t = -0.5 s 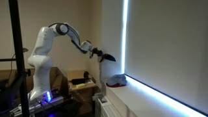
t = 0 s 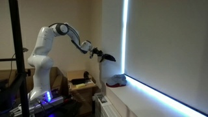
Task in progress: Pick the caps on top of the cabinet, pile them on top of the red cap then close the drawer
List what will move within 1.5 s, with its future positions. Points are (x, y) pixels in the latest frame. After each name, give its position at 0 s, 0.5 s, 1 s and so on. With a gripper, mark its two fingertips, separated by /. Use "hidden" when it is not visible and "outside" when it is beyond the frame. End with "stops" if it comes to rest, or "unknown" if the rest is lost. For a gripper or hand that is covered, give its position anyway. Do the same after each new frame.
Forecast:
black cap: (108, 58) (109, 58) (113, 61) (116, 61)
gripper: (104, 56)/(104, 56) (105, 56)/(105, 56) (109, 58)/(109, 58) (111, 58)/(111, 58)

